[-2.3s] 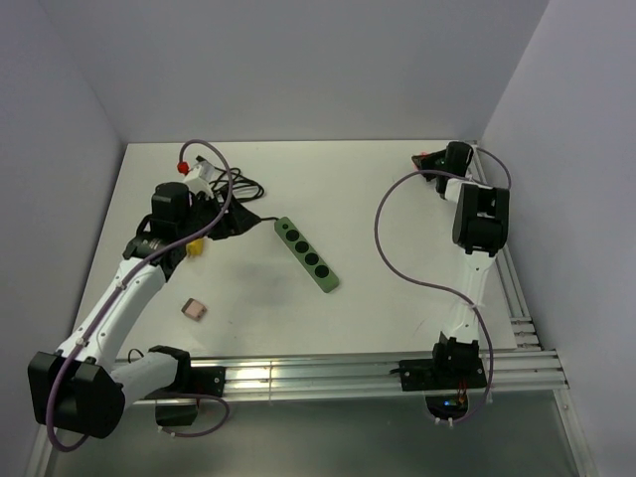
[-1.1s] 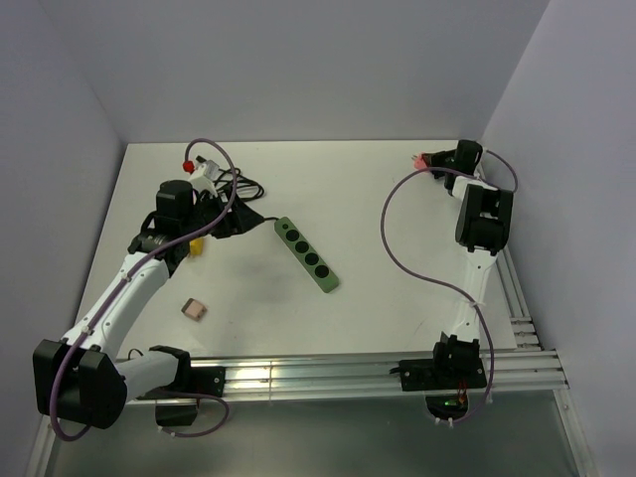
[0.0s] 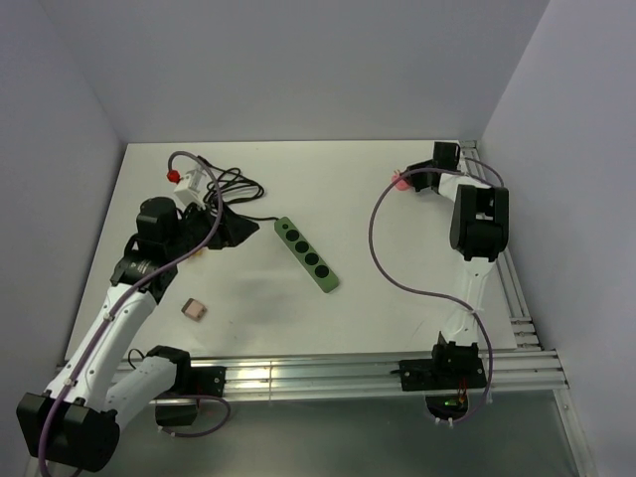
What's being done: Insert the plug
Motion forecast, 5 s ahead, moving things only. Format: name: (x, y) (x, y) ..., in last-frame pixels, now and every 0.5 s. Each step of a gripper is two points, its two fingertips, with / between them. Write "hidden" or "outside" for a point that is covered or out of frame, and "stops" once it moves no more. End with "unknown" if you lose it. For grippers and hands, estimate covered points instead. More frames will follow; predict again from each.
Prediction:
pink plug adapter: (402, 181) (384, 192) (370, 202) (370, 211) (374, 227) (373, 231) hidden hidden hidden hidden (373, 231)
robot's left gripper: (240, 226)/(257, 225) (236, 231)/(254, 230) (235, 236)/(253, 235) (233, 236)/(252, 234) (206, 229)/(236, 220) (179, 241)/(212, 227) (163, 245)/(197, 235) (170, 245)/(203, 236) (166, 243)/(197, 235) (172, 242)/(196, 235) (178, 238)/(198, 232)
robot's right gripper: (401, 177)/(401, 177) (382, 187)/(382, 187) (368, 196)/(368, 196) (367, 203)/(367, 203) (369, 226)/(369, 226) (341, 221)/(359, 226) (334, 246)/(350, 247) stops

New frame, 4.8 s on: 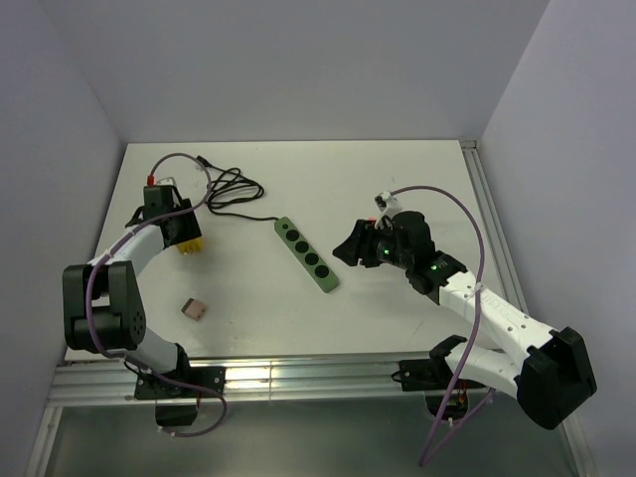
yellow cube socket: (190, 241) (214, 234) (229, 231) (232, 233) (225, 237) (215, 244) (215, 244) (215, 244) hidden hidden hidden
robot's left gripper: (176, 239)/(197, 233) (197, 235)/(215, 228) (220, 234)/(230, 226) (220, 237)/(230, 228) (207, 244)/(225, 230) (181, 259)/(203, 240) (182, 244)/(204, 227) (205, 233)/(228, 222) (234, 239)/(258, 232) (242, 244)/(266, 238) (242, 245)/(266, 239)
robot's right gripper: (334, 251)/(349, 250) (334, 251)/(349, 250) (335, 253)/(349, 252) (335, 253)/(350, 252) (335, 253)/(350, 252) (336, 251)/(353, 250) (340, 244)/(363, 246) (367, 218)/(387, 228) (371, 215)/(392, 229) (371, 209)/(392, 221) (369, 217)/(391, 228)

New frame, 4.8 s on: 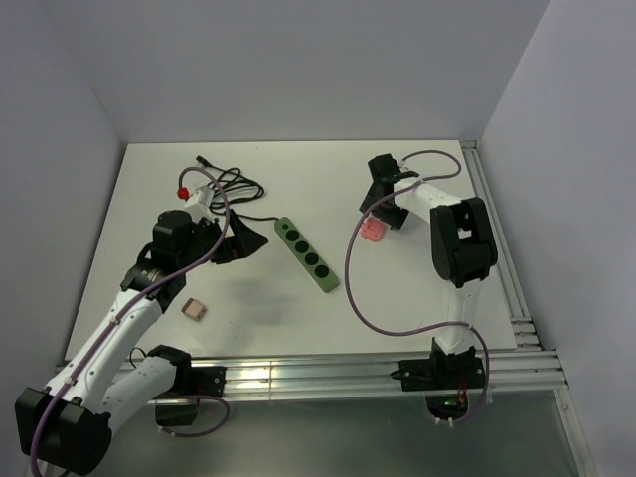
pink plug adapter: (373, 231) (373, 233) (373, 233) (370, 235) (367, 237) (367, 238) (367, 238) (367, 238) (366, 238) (364, 238) (354, 238)
robot's left gripper: (242, 244)/(266, 239) (242, 245)/(267, 239) (243, 246)/(267, 240) (245, 246)/(269, 241) (245, 246)/(268, 242) (246, 247)/(270, 243) (246, 247)/(270, 244) (246, 247)/(270, 244) (246, 247)/(270, 244) (255, 247)/(272, 246) (264, 243)/(281, 244)
robot's right gripper: (369, 216)/(391, 227) (368, 221)/(390, 230) (366, 222)/(387, 230) (358, 233)/(379, 243) (342, 222)/(370, 221) (352, 228)/(378, 230) (356, 229)/(381, 235) (361, 230)/(384, 236) (360, 231)/(379, 236) (359, 230)/(377, 236) (348, 233)/(366, 241)

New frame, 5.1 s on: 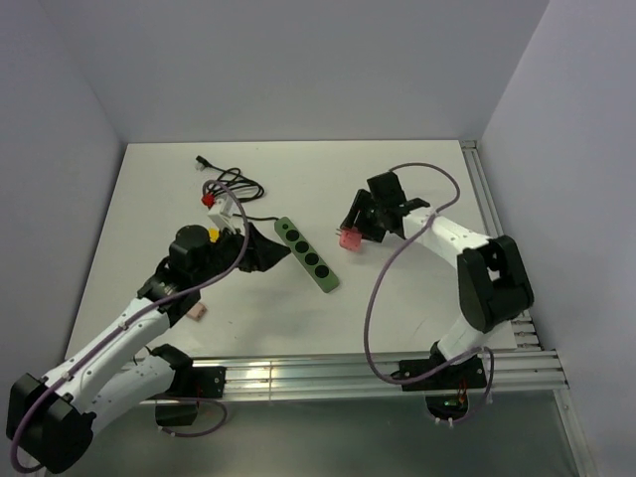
pink plug adapter: (351, 238) (340, 237) (330, 237) (324, 238) (319, 244) (316, 256) (316, 271) (314, 282) (308, 279) (307, 263) (309, 244)
robot's left gripper: (272, 247)/(289, 248) (300, 252)/(321, 257) (308, 255)/(332, 260) (311, 244)/(332, 248) (319, 243)/(322, 244) (304, 249)/(307, 250) (312, 278)/(313, 280) (311, 285)/(311, 288) (304, 269)/(314, 283) (259, 243)/(279, 257) (261, 214)/(290, 232)
robot's right gripper: (343, 227)/(360, 236) (327, 218)/(340, 228) (321, 222)/(332, 233) (318, 225)/(330, 236) (314, 230)/(327, 240) (315, 237)/(333, 233) (315, 269)/(321, 260) (316, 281)/(317, 278) (311, 278)/(312, 275) (313, 259)/(316, 258) (316, 240)/(319, 243)

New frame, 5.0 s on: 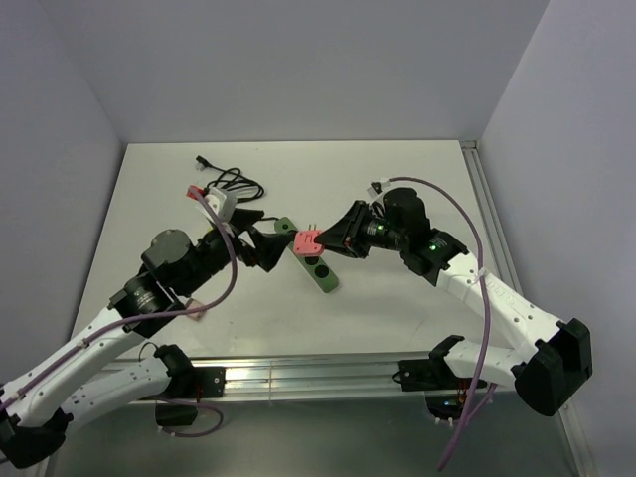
pink plug adapter: (309, 242) (307, 241) (307, 240) (308, 238) (298, 231) (296, 250) (307, 280) (308, 277) (306, 278) stops
robot's left gripper: (264, 213)/(293, 233) (288, 229)/(312, 265) (292, 234)/(309, 261) (304, 238)/(310, 250) (283, 229)/(286, 233) (293, 263)/(295, 267) (301, 285)/(302, 289) (303, 279)/(303, 283) (301, 280)/(302, 285) (301, 283)/(301, 287) (300, 272)/(302, 291)
robot's right gripper: (316, 239)/(319, 242) (314, 238)/(317, 243) (316, 237)/(318, 241) (317, 238)/(319, 243) (312, 231)/(320, 245) (324, 250)/(329, 241) (325, 284)/(321, 262) (314, 288)/(311, 274) (311, 282)/(309, 271) (311, 275)/(310, 266) (308, 273)/(308, 269)

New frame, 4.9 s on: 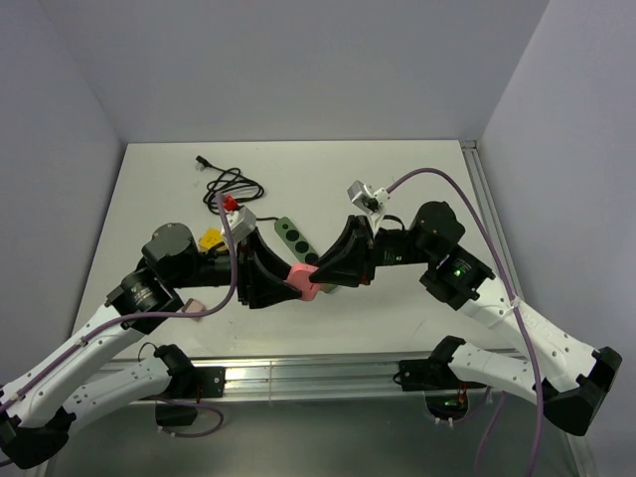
pink plug adapter: (303, 282) (302, 275) (303, 272) (303, 272) (302, 271) (299, 268) (296, 266) (251, 236) (210, 222) (198, 225) (201, 228)
robot's left gripper: (300, 275)/(302, 291) (312, 264)/(315, 278) (315, 273)/(315, 277) (315, 273)/(315, 278) (312, 266)/(315, 277) (312, 273)/(313, 278) (306, 265)/(308, 269) (258, 235)/(262, 237) (210, 224)/(215, 224) (199, 226)/(204, 227) (208, 233)/(213, 235)
robot's right gripper: (309, 275)/(308, 270) (304, 266)/(304, 262) (304, 264)/(304, 260) (304, 265)/(304, 261) (304, 266)/(304, 262) (303, 267)/(303, 263) (305, 268)/(313, 249) (323, 271)/(339, 258) (318, 290)/(332, 278) (316, 299)/(329, 288) (316, 300)/(329, 288)

